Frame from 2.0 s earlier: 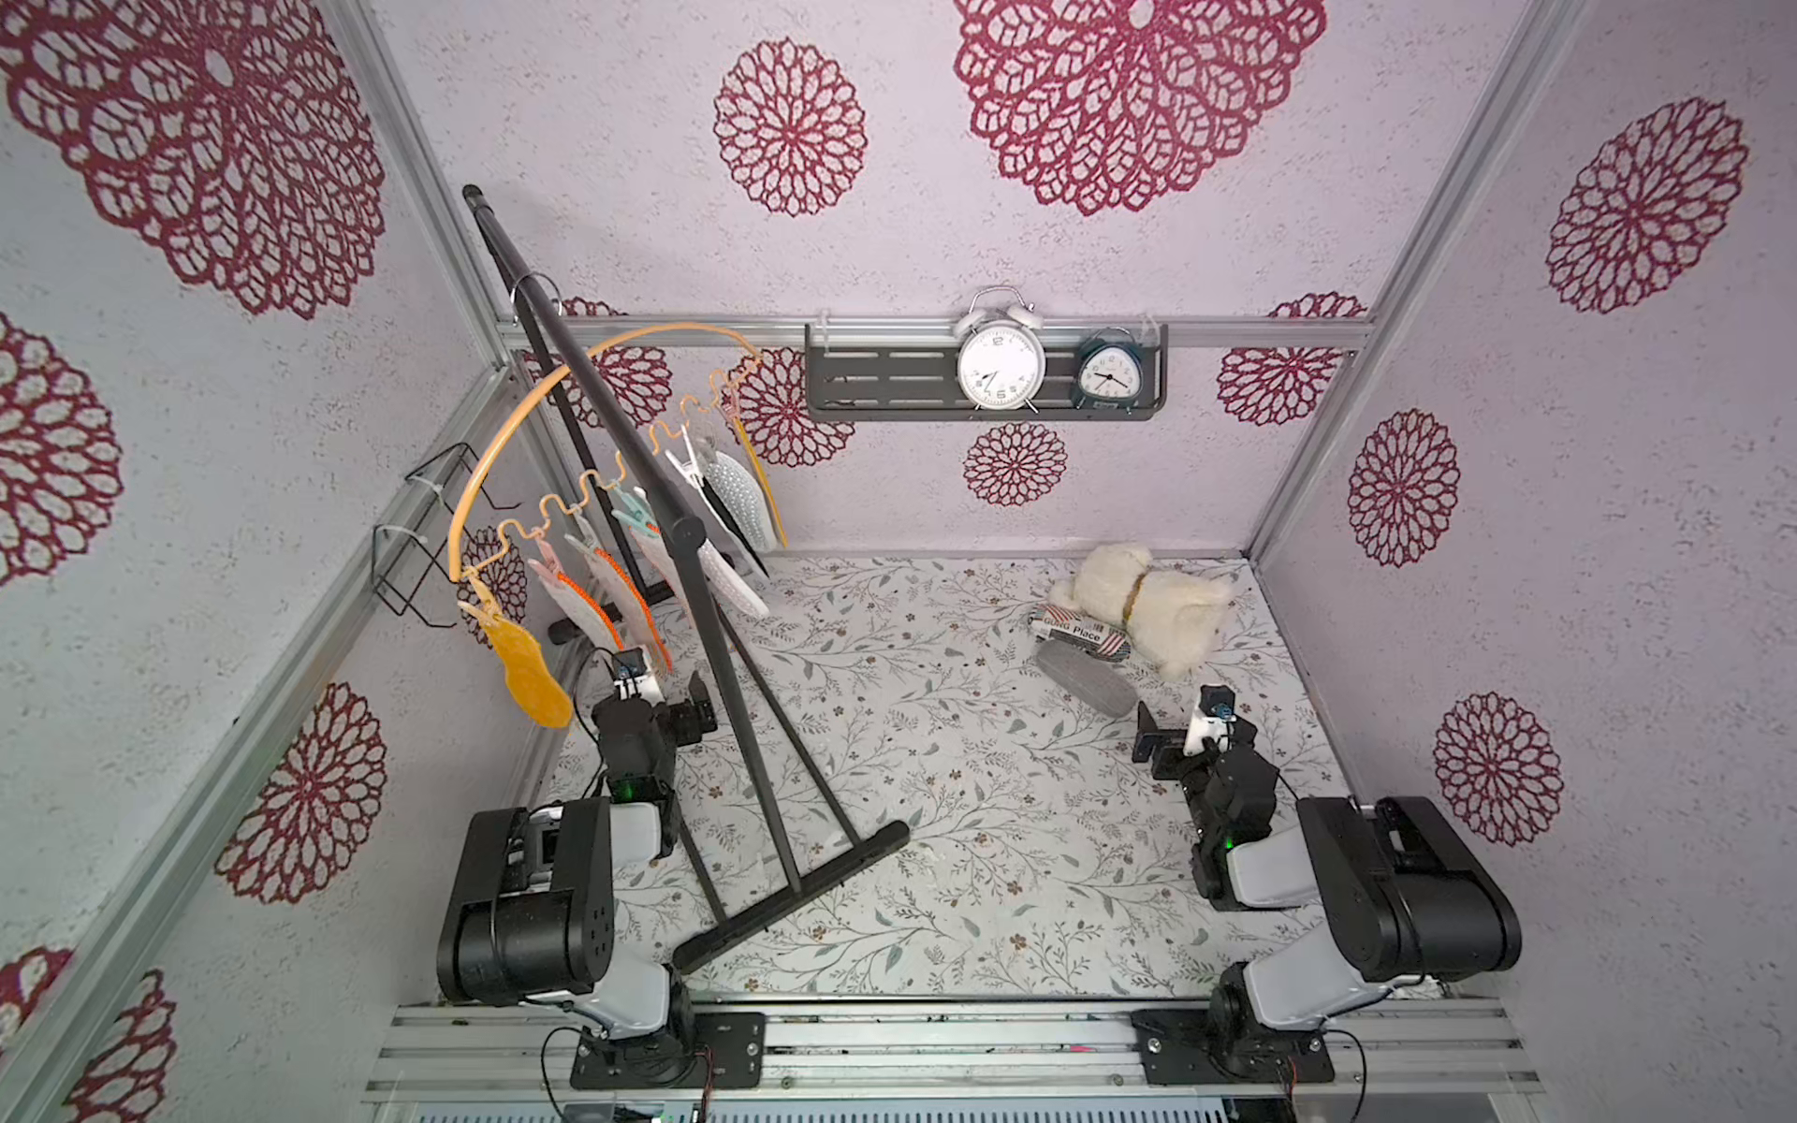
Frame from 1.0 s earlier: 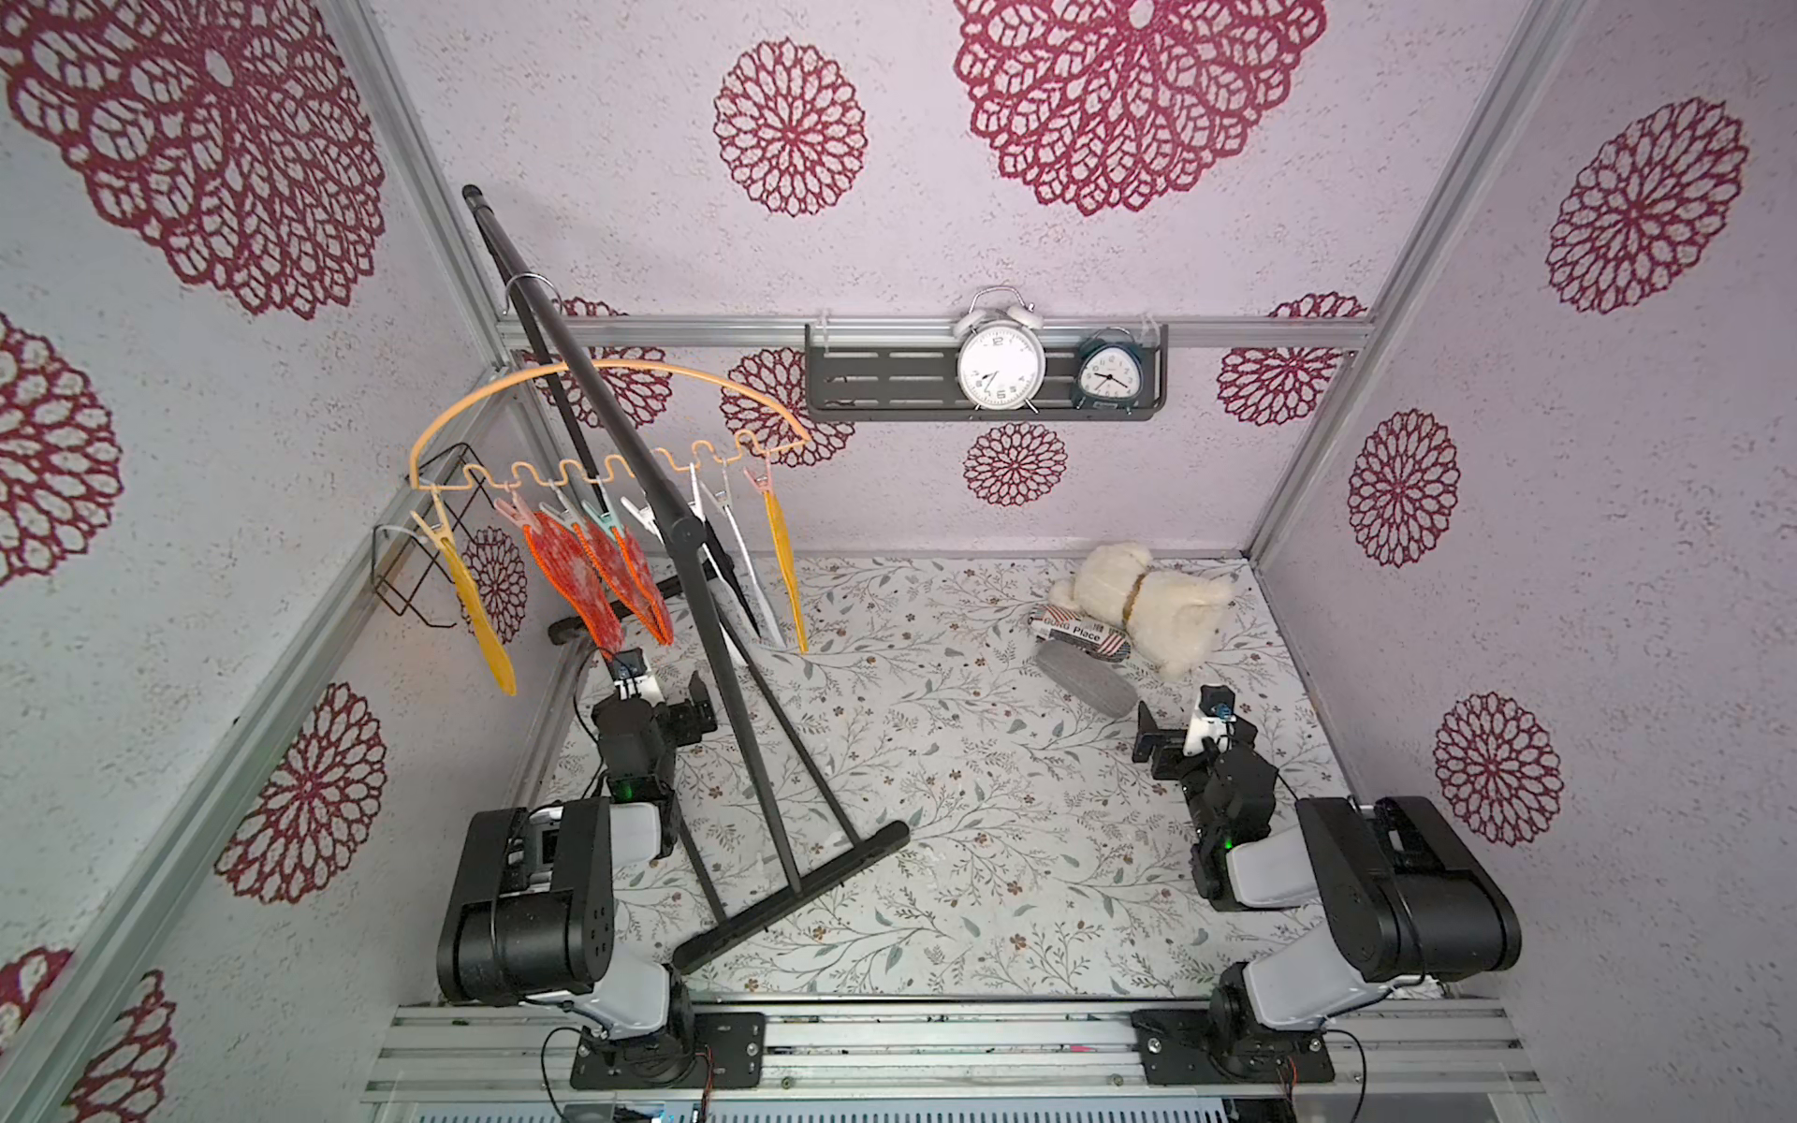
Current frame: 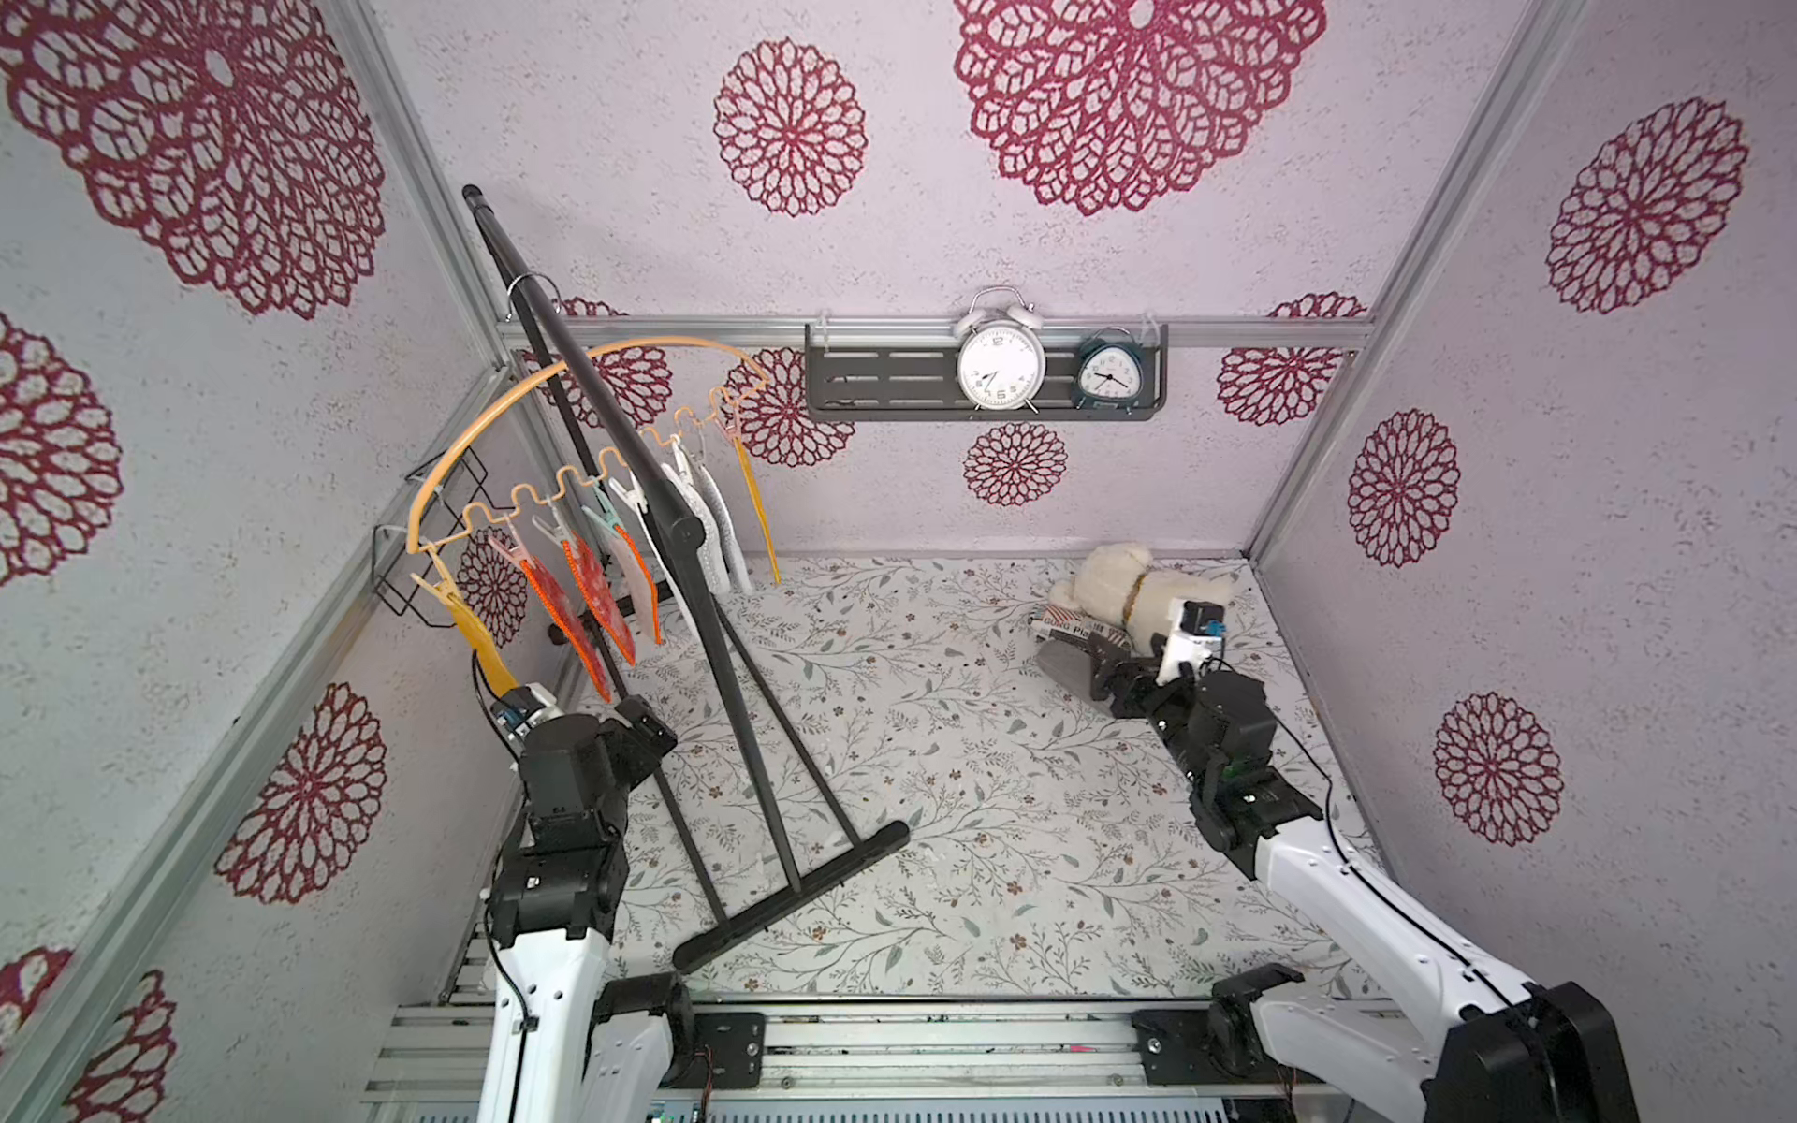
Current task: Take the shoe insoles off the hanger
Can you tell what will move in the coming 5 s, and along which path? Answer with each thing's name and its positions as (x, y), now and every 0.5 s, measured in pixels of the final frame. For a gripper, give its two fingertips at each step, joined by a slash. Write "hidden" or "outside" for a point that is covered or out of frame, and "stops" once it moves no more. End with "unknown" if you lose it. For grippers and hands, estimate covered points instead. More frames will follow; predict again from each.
black clothes rack: (682, 595) (682, 595) (682, 595) (696, 580) (738, 538) (773, 513) (792, 503) (826, 494) (876, 494) (918, 494) (941, 497)
orange clip hanger: (584, 438) (584, 444) (576, 452) (588, 442) (617, 425) (664, 402) (668, 404) (702, 401) (730, 401) (781, 413) (826, 427)
yellow insole: (486, 651) (545, 672) (553, 685) (593, 674) (587, 649) (616, 610) (587, 604) (643, 584) (693, 632) (775, 629) (853, 652)
grey insole with orange edge: (564, 629) (590, 643) (598, 643) (618, 635) (629, 612) (656, 576) (629, 576) (702, 567) (710, 592) (797, 595) (832, 603)
cream plush toy: (1151, 604) (1151, 604) (1151, 604) (1151, 604) (1151, 604) (1151, 604) (1151, 604) (1154, 604) (1168, 604) (1188, 604) (1196, 598)
grey oblong case: (1084, 677) (1084, 677) (1084, 677) (1084, 677) (1084, 677) (1084, 677) (1084, 677) (1081, 677) (1104, 682) (1120, 688) (1140, 691)
striped printed pouch: (1078, 632) (1078, 632) (1078, 632) (1078, 632) (1078, 632) (1078, 632) (1078, 632) hidden hidden (1146, 643) (1162, 643)
robot's left gripper: (576, 756)/(640, 701) (632, 820)/(686, 758) (633, 825)/(687, 761) (624, 823)/(678, 759) (627, 810)/(681, 751) (660, 783)/(712, 736) (649, 774)/(709, 735) (638, 785)/(704, 748) (621, 780)/(690, 740) (629, 752)/(700, 718) (656, 679)/(722, 659)
robot's right gripper: (1093, 637)/(1151, 638) (875, 782)/(918, 735) (756, 811)/(801, 746) (757, 784)/(809, 727) (886, 689)/(949, 661) (944, 615)/(1008, 604) (975, 591)/(1033, 582) (1020, 576)/(1079, 566) (1071, 571)/(1131, 564) (1109, 565)/(1170, 562) (1131, 591)/(1192, 592)

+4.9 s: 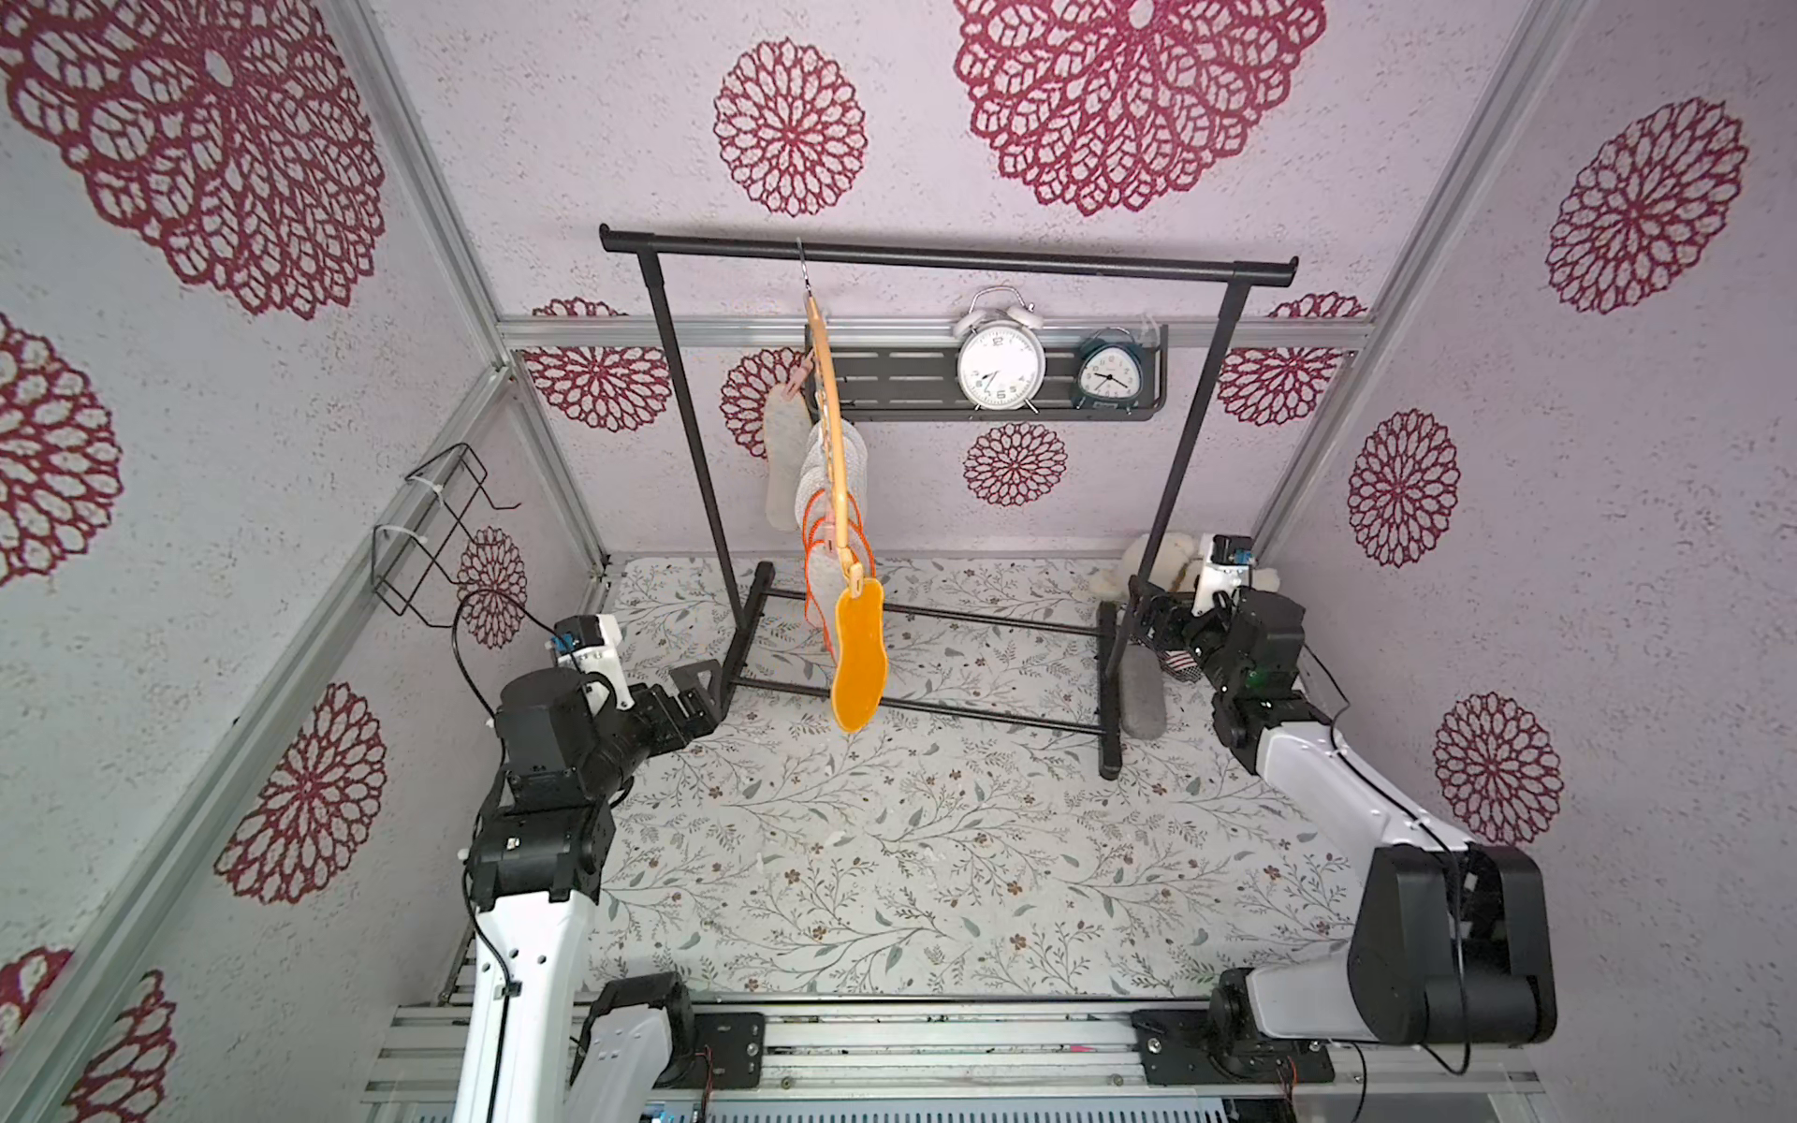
yellow insole: (859, 654) (812, 640) (816, 646) (850, 647) (883, 648) (846, 651) (835, 661) (836, 663) (837, 663) (832, 667) (819, 684)
grey insole with orange edge: (834, 604) (820, 598) (818, 581) (832, 578) (846, 576) (821, 588) (834, 599) (820, 587) (829, 598) (796, 583) (807, 589)
robot's left gripper: (647, 689)/(717, 666) (713, 654)/(776, 658) (767, 634)/(822, 659) (821, 631)/(864, 662) (866, 633)/(897, 657) (850, 626)/(876, 638) (842, 628)/(869, 643) (839, 668)/(858, 678) (845, 683)/(848, 685) (841, 683)/(843, 685) (828, 707)/(831, 709)
robot's right gripper: (1131, 580)/(1193, 580) (1081, 662)/(1127, 658) (1031, 664)/(1072, 658) (1020, 668)/(1057, 661) (1013, 653)/(1045, 645) (1002, 643)/(1033, 634) (982, 619)/(1010, 611) (969, 612)/(995, 603) (957, 595)/(982, 584) (899, 569)/(914, 543) (816, 595)/(817, 559)

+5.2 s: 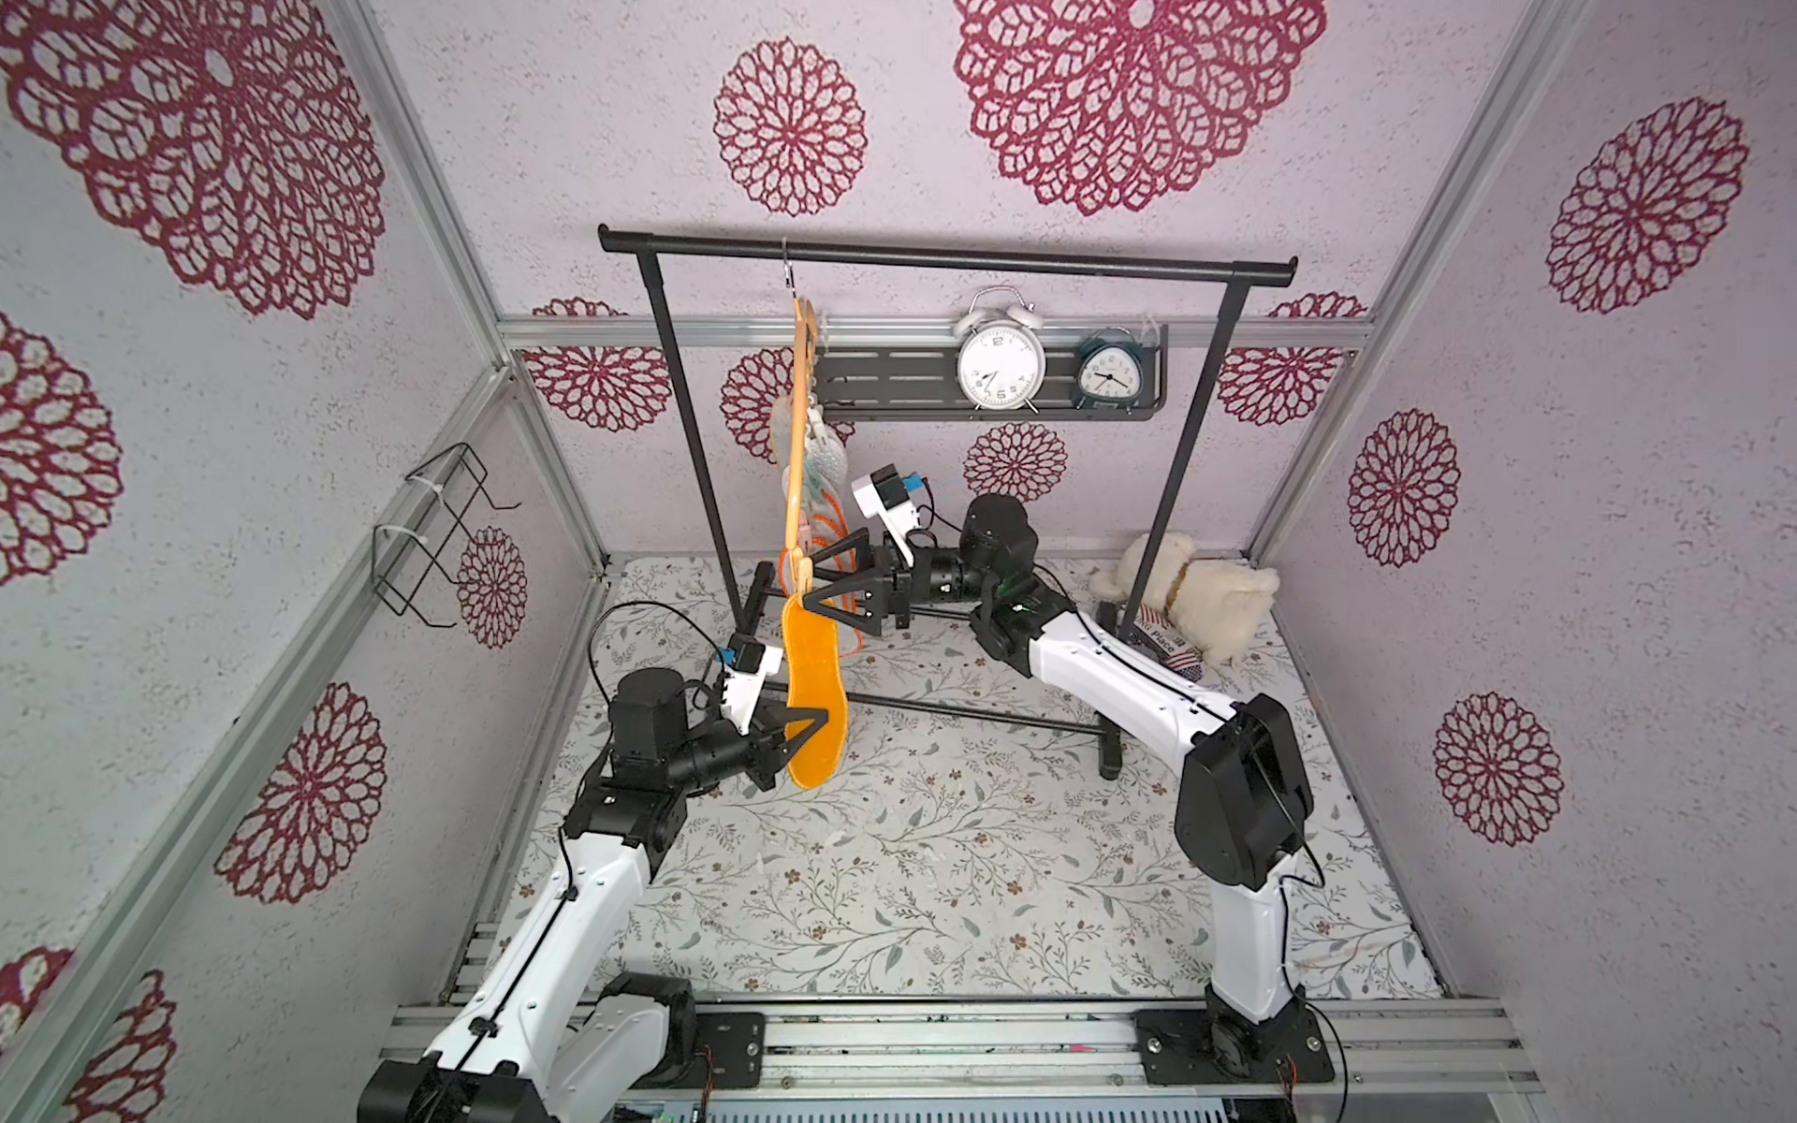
orange clip hanger: (803, 427) (801, 427) (803, 426) (801, 421) (806, 417) (806, 413) (809, 413) (810, 413) (813, 413) (825, 414) (841, 417)
yellow insole: (814, 691) (812, 695) (803, 703) (759, 728) (708, 764) (669, 759) (649, 788) stops
grey insole with orange edge: (817, 595) (798, 591) (828, 598) (811, 592) (831, 574) (829, 588) (833, 584) (837, 583) (838, 581) (848, 595) (860, 602)
robot's left gripper: (823, 713)/(825, 715) (820, 719)/(822, 720) (818, 724)/(821, 726) (774, 755)/(777, 754) (712, 782)/(716, 780) (679, 773)/(682, 770) (637, 827)/(666, 800) (540, 802)/(606, 746) (575, 785)/(612, 714) (590, 696)/(639, 637) (601, 747)/(686, 728)
robot's right gripper: (806, 599)/(803, 566) (782, 579)/(778, 557) (776, 576)/(774, 567) (783, 560)/(786, 552) (804, 560)/(809, 552) (813, 554)/(817, 547) (817, 558)/(820, 551) (819, 559)/(823, 552) (821, 559)/(825, 551) (829, 562)/(834, 555) (846, 570)/(851, 562)

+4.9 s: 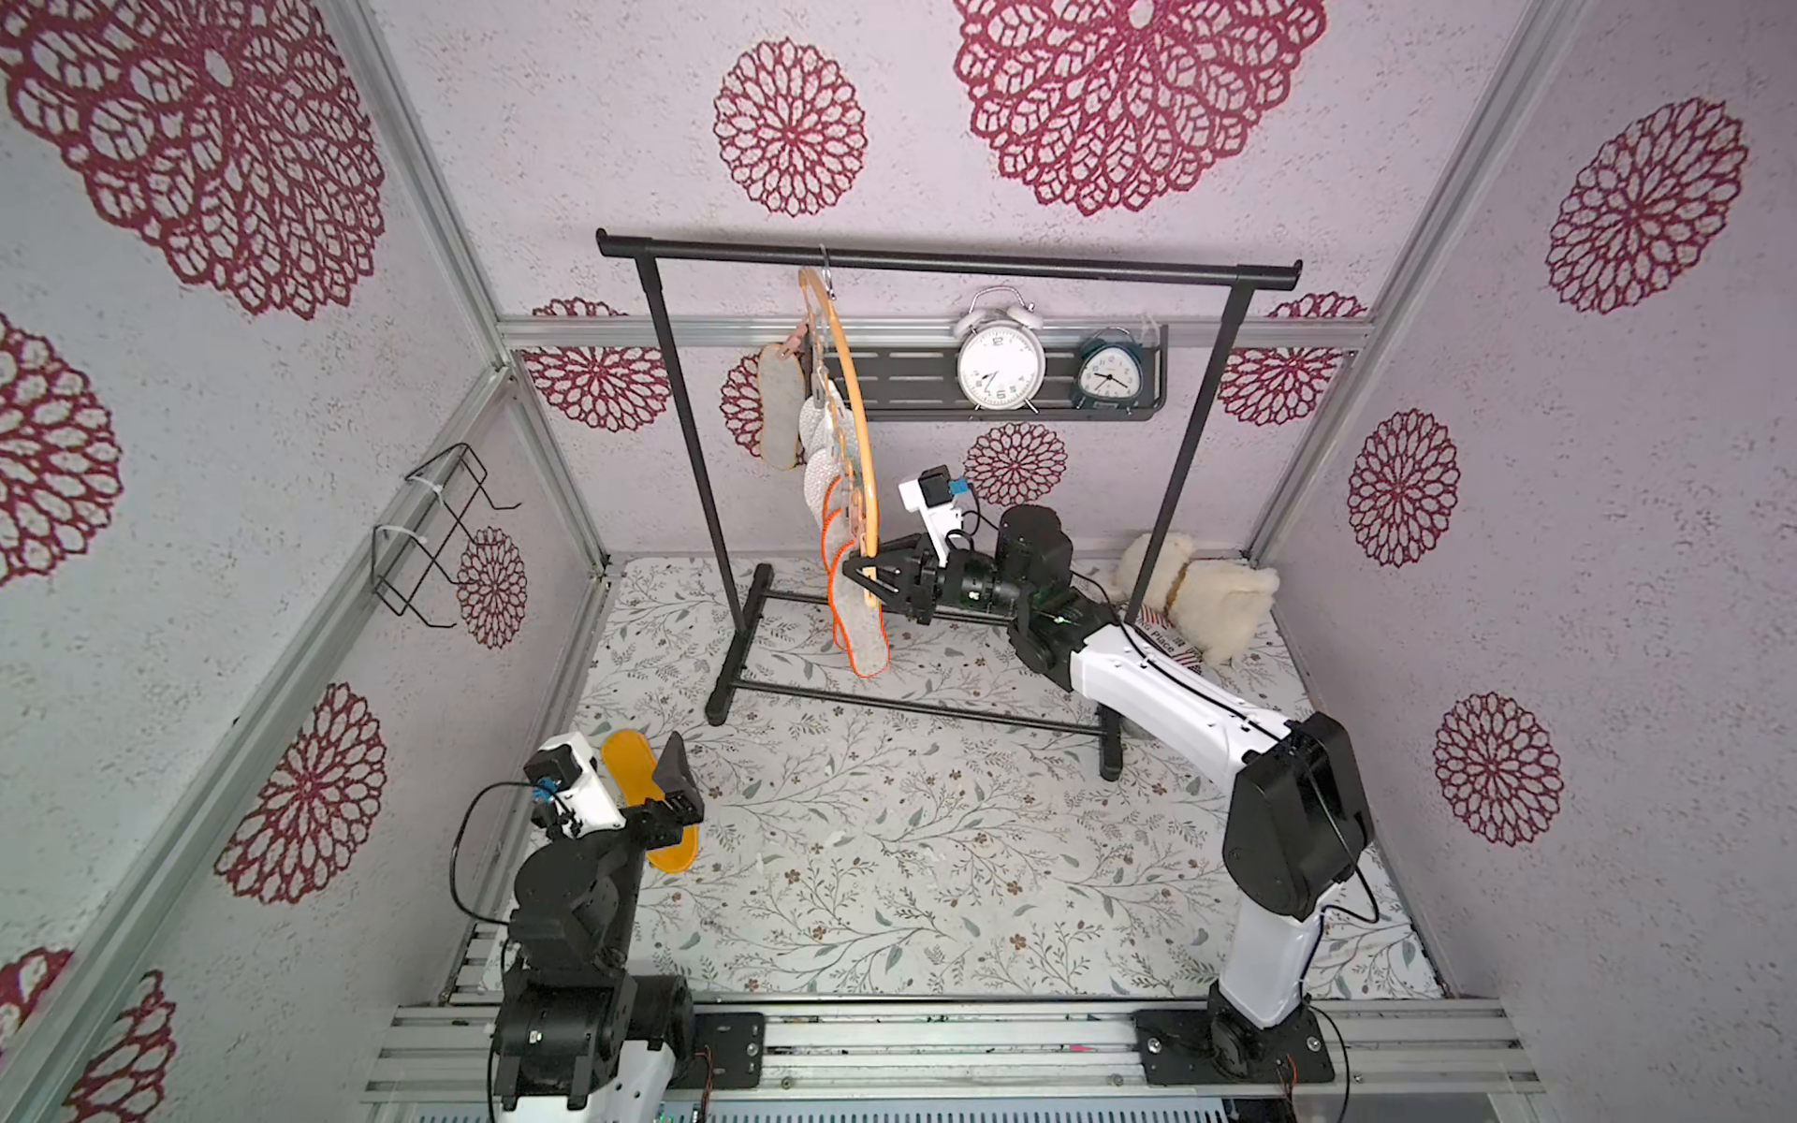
grey insole with orange edge: (859, 609) (862, 576) (907, 629) (889, 591) (859, 629) (873, 604) (893, 609) (911, 592) (893, 603) (879, 602) (865, 601)
robot's left gripper: (598, 756)/(681, 736) (614, 743)/(697, 728) (623, 743)/(705, 729) (640, 743)/(721, 732) (729, 672)/(798, 681) (827, 554)/(877, 584) (868, 555)/(895, 578) (880, 583)/(907, 600) (856, 603)/(894, 618) (830, 630)/(876, 647) (840, 592)/(882, 612)
robot's right gripper: (843, 569)/(848, 561) (845, 625)/(873, 593) (1021, 735)/(1077, 701) (1115, 768)/(1191, 758) (1107, 794)/(1181, 783) stops

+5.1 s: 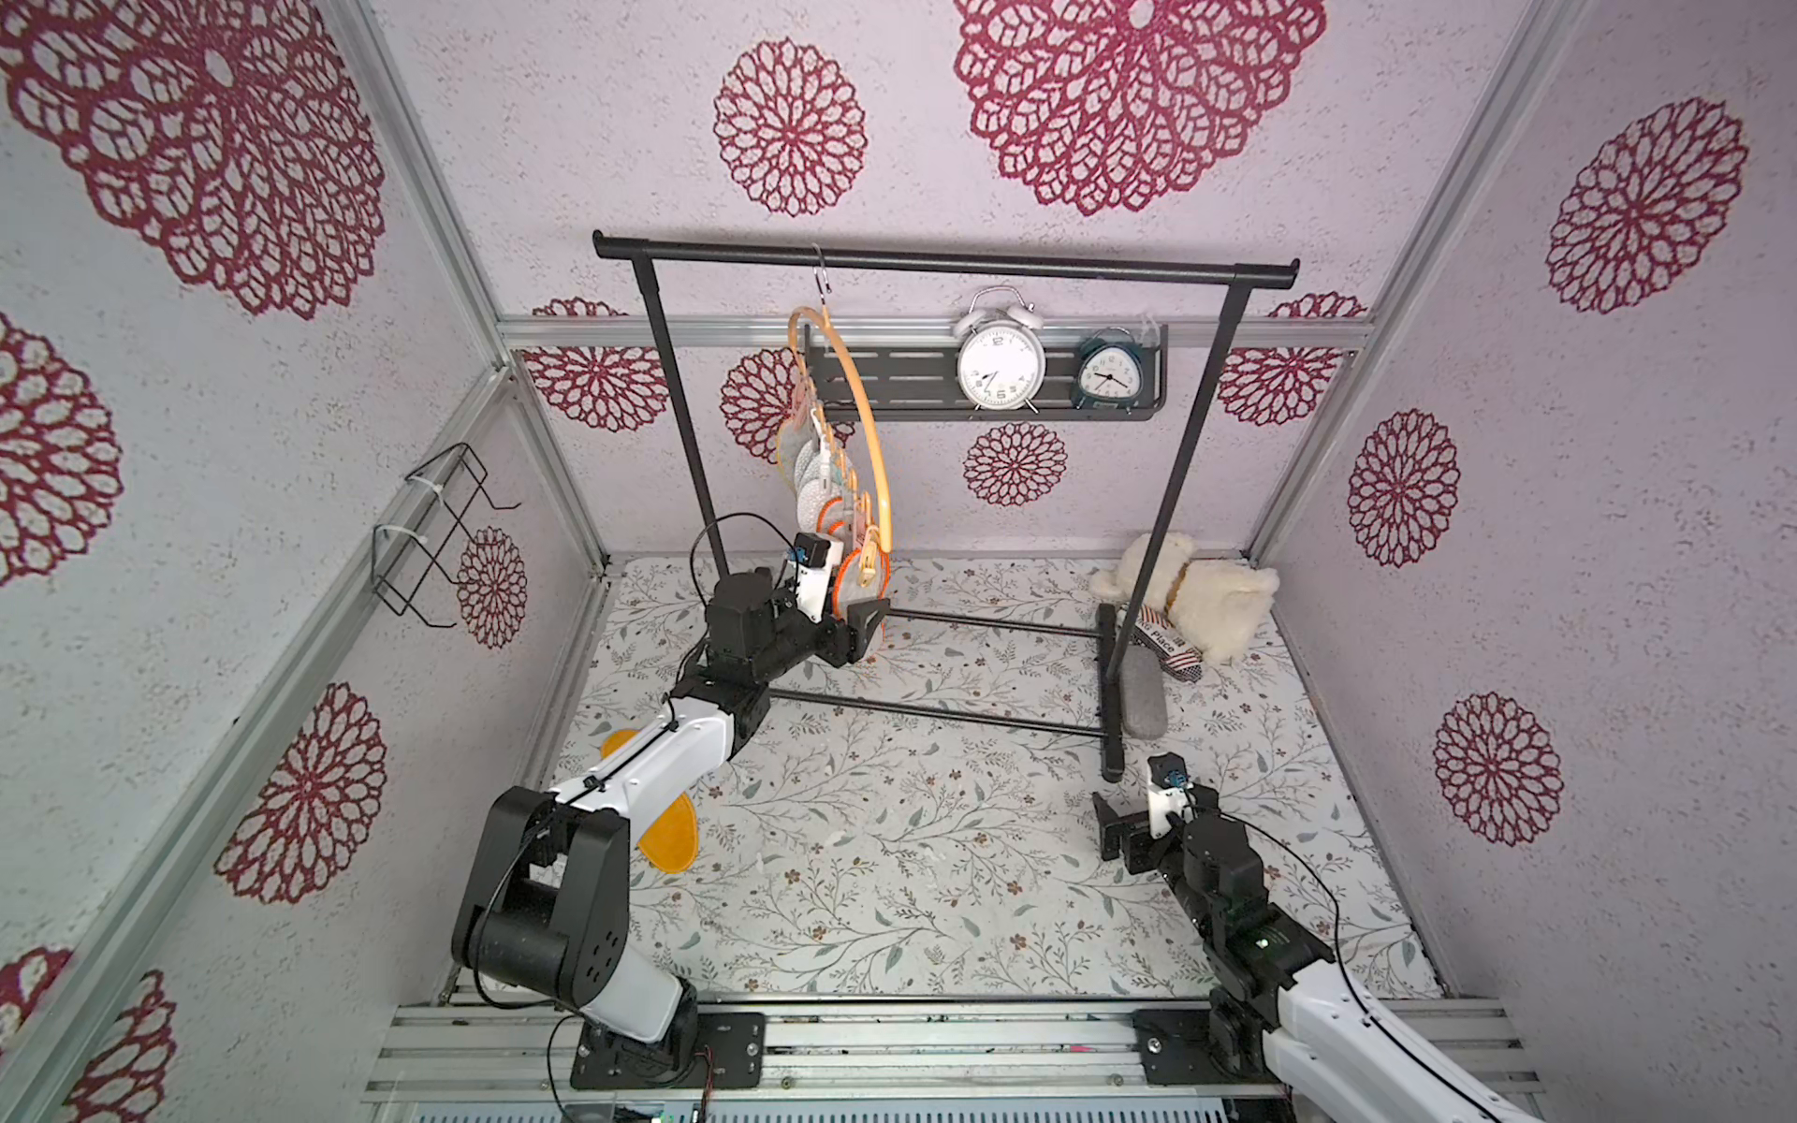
grey insole with orange edge: (862, 601) (862, 601) (866, 603) (877, 605) (877, 605) (877, 606) (882, 607) (885, 610) (886, 615) (878, 628) (875, 635)
robot's left gripper: (847, 582)/(887, 604) (864, 593)/(889, 607) (850, 608)/(884, 623) (846, 671)/(882, 686) (853, 661)/(893, 680) (847, 619)/(886, 641) (876, 598)/(905, 624) (899, 607)/(907, 614) (899, 607)/(902, 610) (895, 630)/(899, 633) (889, 640)/(892, 643)
robot's right gripper: (1095, 799)/(1165, 781) (1092, 801)/(1161, 781) (1090, 802)/(1159, 781) (1090, 803)/(1158, 782) (1089, 804)/(1157, 782) (1084, 803)/(1151, 778) (1080, 805)/(1146, 779) (1081, 805)/(1146, 779) (1077, 797)/(1142, 769) (1003, 698)/(1048, 661) (926, 580)/(943, 546)

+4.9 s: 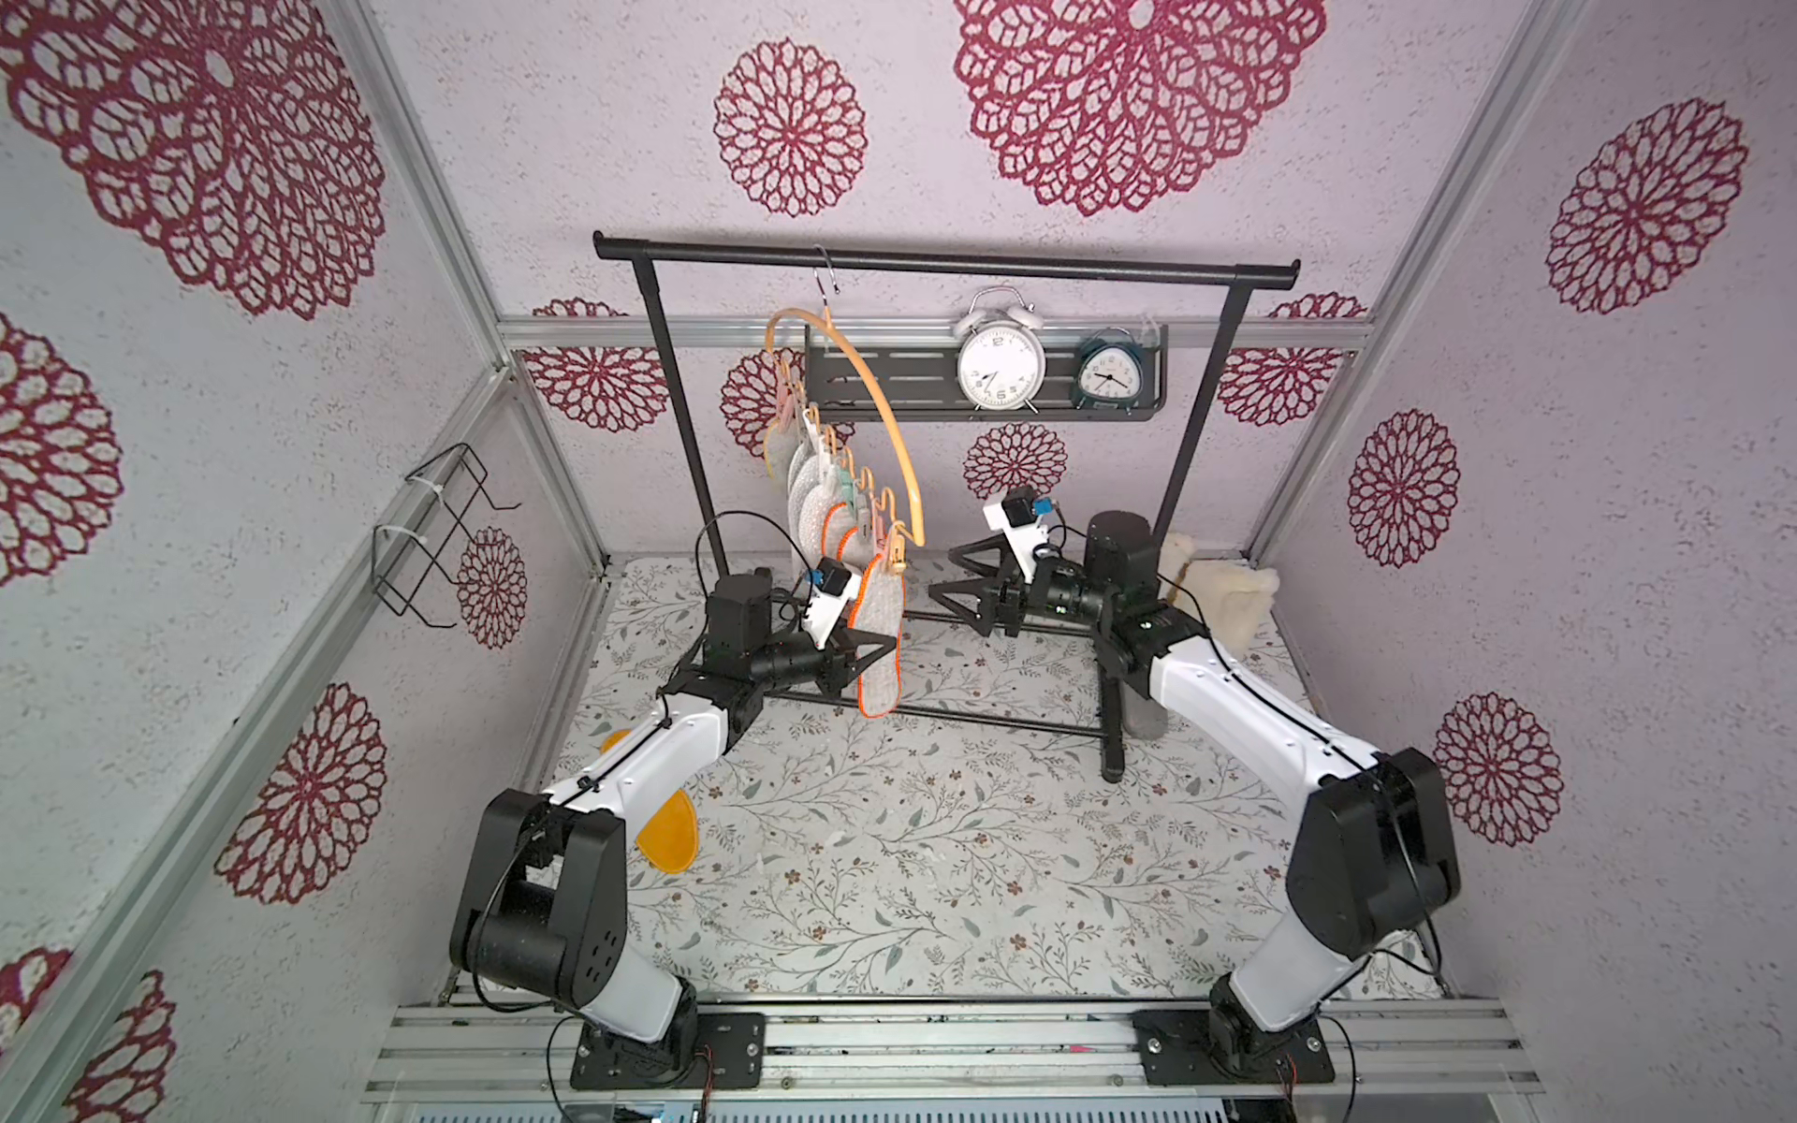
grey insole with orange edge: (876, 634) (865, 638) (850, 640) (844, 643) (840, 643) (827, 679) (797, 745) (778, 789) (764, 809) (735, 822) (713, 831)
robot's left gripper: (891, 640)/(893, 643) (878, 638)/(880, 641) (865, 640)/(867, 642) (860, 642)/(863, 645) (855, 642)/(857, 644) (847, 677)/(849, 679) (801, 750)/(804, 750) (785, 814)/(788, 811) (753, 784)/(758, 782) (724, 820)/(730, 820) (697, 829)/(716, 832)
robot's right gripper: (932, 590)/(951, 556) (884, 564)/(891, 533) (858, 556)/(858, 527) (842, 555)/(840, 534) (841, 545)/(840, 532) stops

